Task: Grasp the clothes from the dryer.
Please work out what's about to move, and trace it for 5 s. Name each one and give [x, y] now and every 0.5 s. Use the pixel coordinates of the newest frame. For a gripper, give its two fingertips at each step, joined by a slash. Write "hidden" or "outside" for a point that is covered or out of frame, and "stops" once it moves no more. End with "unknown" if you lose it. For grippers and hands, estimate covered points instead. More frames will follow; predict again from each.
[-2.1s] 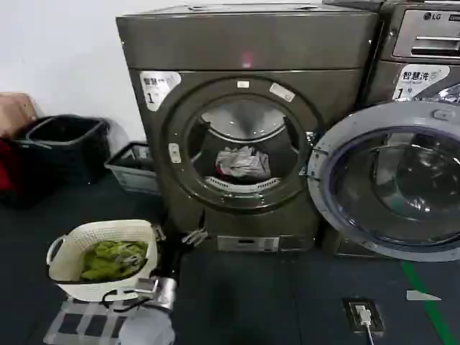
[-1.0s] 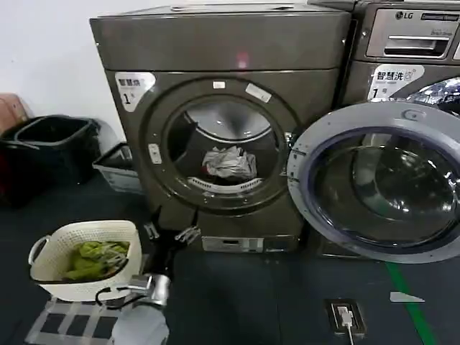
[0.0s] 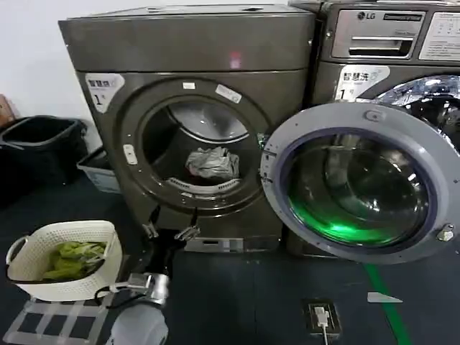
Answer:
grey crumpled clothes: [213, 163] [213, 165] [213, 171] [213, 177] [213, 184] [212, 191] [212, 201] [214, 211] [216, 220] [216, 224] [216, 225]
robot gripper: [159, 206]/[196, 207] [159, 204]/[196, 207] [159, 203]/[195, 206] [159, 203]/[195, 206] [158, 203]/[195, 206] [157, 202]/[194, 206] [156, 202]/[193, 205] [157, 201]/[193, 205] [158, 201]/[194, 204] [167, 196]/[200, 199] [188, 183]/[214, 187]

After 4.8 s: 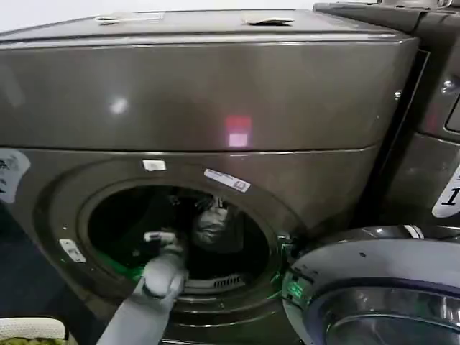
grey crumpled clothes: [216, 225] [216, 225] [216, 225] [216, 225] [216, 225] [215, 227] [215, 226] [218, 220] [217, 211] [211, 200] [206, 190]
robot gripper: [182, 185]/[210, 188] [196, 180]/[221, 185] [201, 185]/[223, 192] [200, 198]/[220, 206] [196, 211]/[215, 217] [196, 222]/[209, 225] [199, 223]/[204, 224] [201, 215]/[206, 216] [200, 207]/[204, 208] [197, 199]/[201, 200] [194, 191]/[198, 192]

